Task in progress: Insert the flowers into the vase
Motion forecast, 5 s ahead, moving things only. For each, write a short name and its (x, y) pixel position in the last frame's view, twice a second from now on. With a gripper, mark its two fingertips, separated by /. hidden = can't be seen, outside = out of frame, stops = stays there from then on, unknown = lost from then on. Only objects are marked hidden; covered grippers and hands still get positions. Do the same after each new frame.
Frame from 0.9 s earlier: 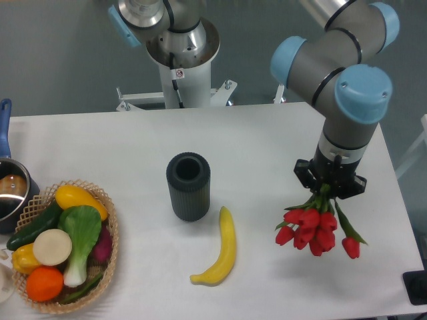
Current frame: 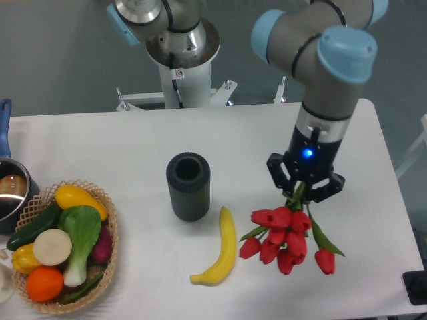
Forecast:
red tulip bouquet: (291, 232) (232, 206) (185, 157) (189, 105) (183, 118) (177, 128) (176, 144) (176, 161) (189, 164) (199, 164) (201, 153)
dark ribbed vase: (189, 187) (189, 187) (189, 187) (189, 187) (189, 187) (189, 187) (189, 187) (190, 187) (201, 184) (209, 182) (209, 181)
gripper: (294, 205)/(294, 205) (243, 195)/(243, 195) (191, 161)/(189, 160) (194, 110)/(192, 109) (190, 127)/(188, 125) (183, 135)/(181, 133) (181, 143)/(175, 138) (198, 157)/(172, 136) (209, 157)/(174, 129) (215, 153)/(180, 128) (229, 141)/(192, 122)

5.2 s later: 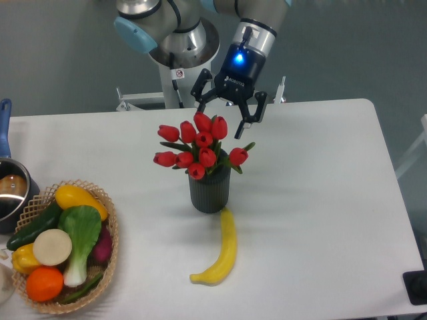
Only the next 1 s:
red tulip bouquet: (202, 150) (196, 153) (189, 155)
dark ribbed vase: (209, 181) (202, 181) (194, 181)
gripper: (236, 137)/(199, 122) (260, 124)/(222, 115) (320, 138)/(281, 131)

